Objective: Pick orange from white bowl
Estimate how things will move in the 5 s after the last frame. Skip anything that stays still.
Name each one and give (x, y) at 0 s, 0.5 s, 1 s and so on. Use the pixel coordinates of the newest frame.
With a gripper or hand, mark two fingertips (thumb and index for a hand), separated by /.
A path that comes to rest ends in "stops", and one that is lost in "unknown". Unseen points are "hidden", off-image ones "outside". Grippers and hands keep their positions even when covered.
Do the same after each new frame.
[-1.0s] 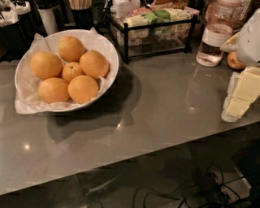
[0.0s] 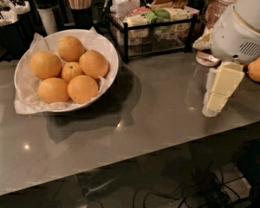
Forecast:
yellowish orange: (258, 70) (258, 70) (258, 70) (240, 70) (238, 70) (238, 69) (239, 69) (239, 70) (238, 70) (238, 70) hidden
robot gripper with cream fingers: (209, 115)/(194, 47) (186, 111)/(165, 48) (166, 108)/(141, 50) (153, 105)/(126, 48) (147, 103)/(120, 45) (138, 94)/(120, 57) (126, 77)/(120, 68) (117, 69)/(108, 55) (112, 70)/(92, 37) (105, 68)/(88, 38) (101, 70)/(86, 42)
human hand: outside outside (258, 61)/(253, 80) (248, 58)/(226, 73) (245, 58)/(221, 72) (249, 59)/(222, 70) (250, 58)/(222, 71) (251, 58)/(223, 73) outside outside outside

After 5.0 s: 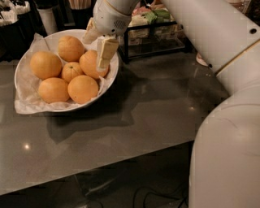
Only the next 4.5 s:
large orange: (94, 65) (94, 64) (94, 64) (94, 64) (95, 64) (97, 64) (97, 64) (94, 56) (102, 38) (109, 46)
robot gripper with cream fingers: (101, 70)/(86, 42) (100, 75)/(86, 47) (99, 79)/(86, 53) (99, 79)/(86, 53) (99, 79)/(87, 53) (101, 79)/(89, 53) (102, 80)/(89, 53) (98, 74)/(85, 40) (104, 61)/(92, 19) (112, 73)/(97, 24)

